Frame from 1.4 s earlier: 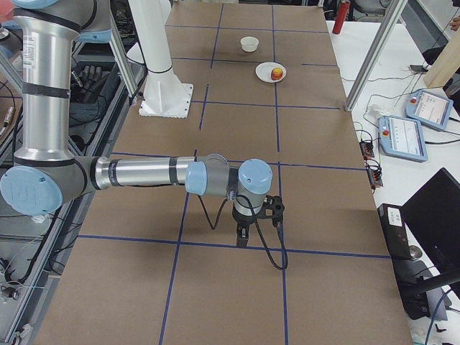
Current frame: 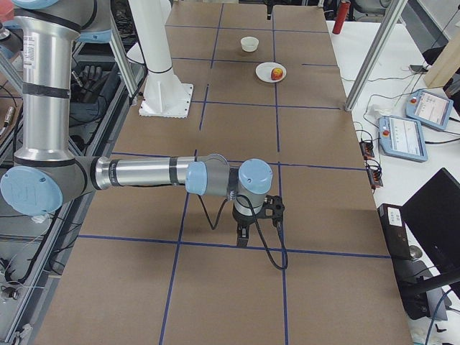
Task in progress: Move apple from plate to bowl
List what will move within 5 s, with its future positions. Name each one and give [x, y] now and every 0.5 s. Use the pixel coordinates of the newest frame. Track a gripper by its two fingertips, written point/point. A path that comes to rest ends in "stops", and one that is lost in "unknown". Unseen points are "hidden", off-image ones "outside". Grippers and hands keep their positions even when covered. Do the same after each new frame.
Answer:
red and yellow apple: [277, 73] [277, 73] [277, 73] [277, 73] [277, 73] [277, 73] [277, 70] [277, 64] [268, 51] [256, 37] [252, 36]
right gripper: [269, 19]/[269, 16] [273, 38]/[273, 34] [277, 57]/[276, 53] [278, 69]/[278, 65] [278, 74]/[277, 70] [278, 77]/[277, 72] [278, 74]/[277, 70] [278, 67]/[277, 64] [269, 55]/[268, 51] [256, 40]/[255, 36] [251, 39]/[251, 36]

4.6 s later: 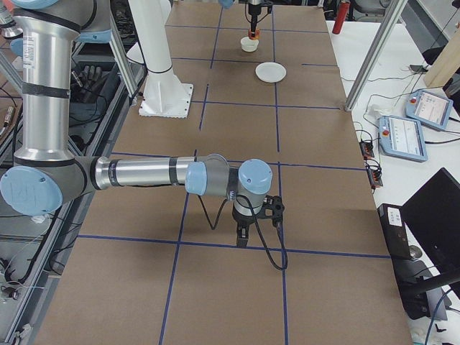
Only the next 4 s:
red and yellow apple: [254, 34] [252, 37] [251, 38] [251, 41] stops

